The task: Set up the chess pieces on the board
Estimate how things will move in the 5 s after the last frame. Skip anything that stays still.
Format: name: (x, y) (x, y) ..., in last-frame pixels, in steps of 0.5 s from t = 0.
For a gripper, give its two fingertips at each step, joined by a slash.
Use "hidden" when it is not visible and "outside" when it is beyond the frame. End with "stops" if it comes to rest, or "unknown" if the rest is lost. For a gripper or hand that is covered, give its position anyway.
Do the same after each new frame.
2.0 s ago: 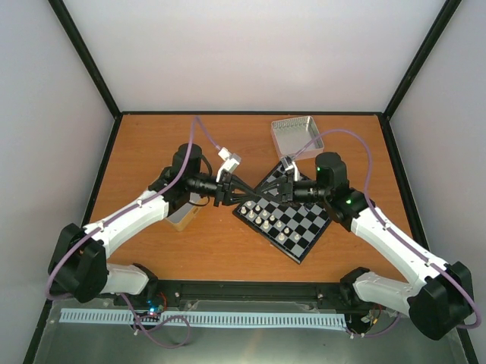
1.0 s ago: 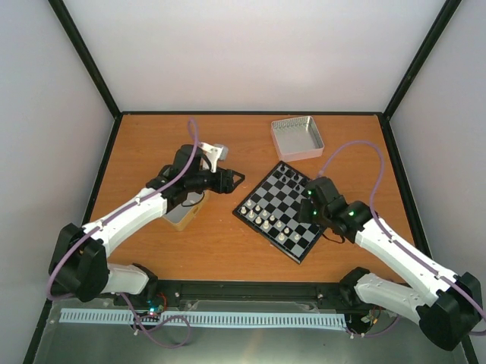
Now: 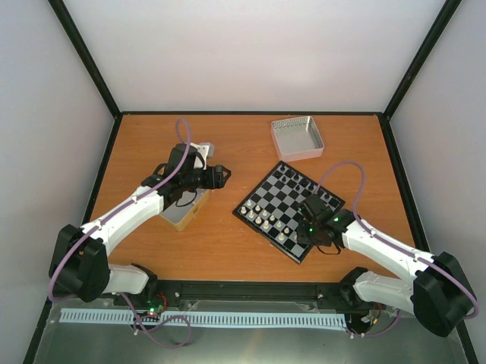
tall white chess piece: hidden hidden hidden hidden hidden hidden (207, 206) (207, 206) (208, 205) (205, 201) (220, 174)
left gripper: (232, 171)/(230, 174) (231, 171)/(229, 174) (220, 176)/(220, 181) (193, 195)/(194, 202) (194, 201)/(194, 208) (196, 205)/(195, 213) (207, 200)/(202, 207) (212, 198)/(206, 205) (213, 198)/(208, 204) (208, 193)/(204, 197) (222, 166)/(220, 170)
right gripper: (298, 240)/(302, 243) (300, 240)/(304, 244) (302, 236)/(307, 240) (304, 225)/(310, 230) (300, 206)/(305, 212) (297, 190)/(301, 197) (301, 191)/(306, 199) (304, 192)/(309, 201) (308, 195)/(313, 203) (290, 183)/(293, 195) (247, 167)/(249, 173)

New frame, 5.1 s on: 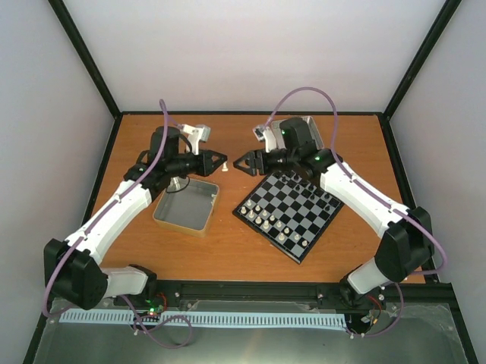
tall white chess piece: (225, 166) (232, 149) (233, 146) (236, 148) (241, 151) (244, 155) (242, 158) (248, 175) (267, 206) (274, 223) hidden
left gripper: (227, 158)/(226, 161) (234, 140)/(232, 144) (235, 139)/(233, 142) (239, 138)/(237, 141) (243, 141)/(241, 145) (243, 150)/(241, 153) (241, 153)/(240, 156) (247, 170)/(246, 173) (268, 202)/(265, 207) (277, 222)/(273, 226) (279, 229)/(275, 233)
right gripper: (234, 162)/(235, 166) (229, 155)/(229, 159) (229, 153)/(229, 157) (234, 153)/(233, 157) (241, 157)/(239, 161) (243, 158)/(241, 162) (245, 162)/(244, 167) (267, 178)/(268, 186) (307, 198)/(309, 208) (321, 208)/(323, 216) (324, 211)/(327, 219)

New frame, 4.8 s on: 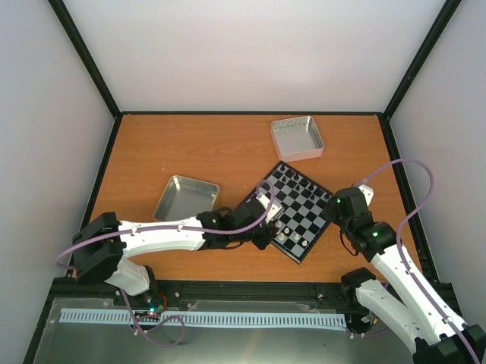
left gripper: (279, 228)/(275, 232) (278, 230)/(274, 234) (279, 231)/(275, 235) (280, 231)/(275, 235) (281, 231)/(276, 236) (260, 225)/(257, 231) (233, 218)/(231, 224) (205, 210)/(205, 217) (206, 210)/(205, 216) (215, 210)/(213, 216) (215, 201)/(214, 207)
right gripper: (324, 211)/(327, 218) (323, 212)/(326, 219) (322, 212)/(325, 220) (322, 212)/(325, 220) (321, 212)/(324, 220) (320, 210)/(323, 218) (319, 206)/(321, 215) (317, 203)/(319, 213) (307, 197)/(308, 208) (296, 191)/(296, 203) (294, 191)/(294, 204)

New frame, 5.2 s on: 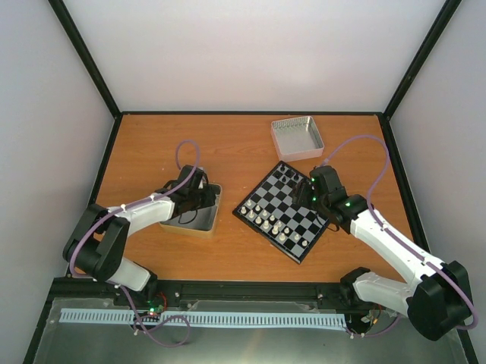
white chess piece: hidden hidden hidden hidden hidden hidden (211, 167) (212, 161) (213, 162) (217, 165) (221, 169)
left gripper: (216, 197)/(214, 204) (219, 194)/(217, 203) (217, 195)/(215, 203) (216, 197)/(214, 203) (212, 192)/(210, 197) (209, 177)/(208, 182) (211, 159)/(209, 164) (213, 155)/(211, 161) (213, 155)/(211, 161) (211, 158)/(208, 168) (209, 161)/(205, 175)
right gripper: (294, 191)/(294, 204) (292, 191)/(293, 204) (292, 191)/(293, 204) (292, 191)/(293, 204) (284, 189)/(286, 204) (264, 182)/(269, 200) (234, 172)/(244, 186) (212, 164)/(222, 160) (212, 167)/(217, 163) (216, 170)/(220, 166) (222, 173)/(225, 169)

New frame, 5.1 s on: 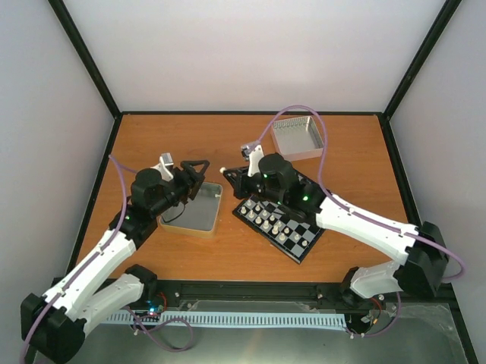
white chess piece: (222, 170) (251, 190) hidden hidden hidden hidden hidden (290, 243) stops
left gripper: (209, 162)/(204, 177) (195, 170)/(191, 193) (191, 174)/(187, 201) (191, 175)/(186, 204) (192, 176)/(187, 205) (193, 176)/(187, 205) (193, 176)/(188, 205) (193, 177)/(188, 205) (200, 183)/(196, 204) (211, 195)/(207, 206) (216, 192)/(212, 201)
right gripper: (223, 174)/(226, 170) (266, 214)/(269, 213) (284, 241)/(289, 242) (287, 243)/(292, 243) (287, 244)/(292, 243) (287, 243)/(292, 243) (286, 242)/(293, 242) (285, 240)/(294, 241) (288, 228)/(295, 231) (289, 224)/(296, 228) (291, 223)/(298, 228)

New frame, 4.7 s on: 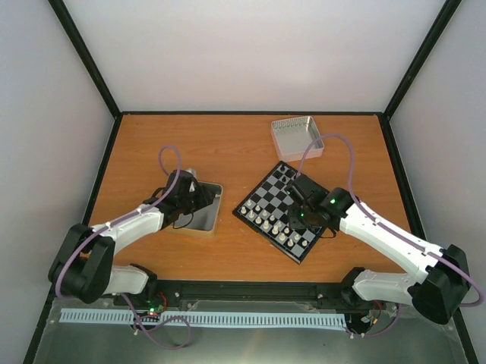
small white chess piece: (217, 196) (217, 196) hidden hidden hidden (206, 206) hidden hidden hidden hidden (235, 193)
left gripper: (216, 193)/(211, 202) (217, 191)/(212, 201) (218, 193)/(213, 201) (218, 193)/(212, 203) (214, 193)/(208, 202) (210, 196)/(204, 204) (208, 203)/(204, 209) (207, 204)/(204, 209) (206, 205)/(203, 209) (211, 202)/(209, 207) (229, 194)/(228, 200)
right gripper: (289, 224)/(297, 228) (292, 223)/(299, 228) (293, 223)/(300, 227) (294, 224)/(301, 228) (294, 223)/(301, 228) (294, 224)/(301, 228) (294, 224)/(300, 229) (292, 224)/(299, 229) (291, 221)/(296, 227) (277, 210)/(279, 217) (247, 193)/(249, 198)

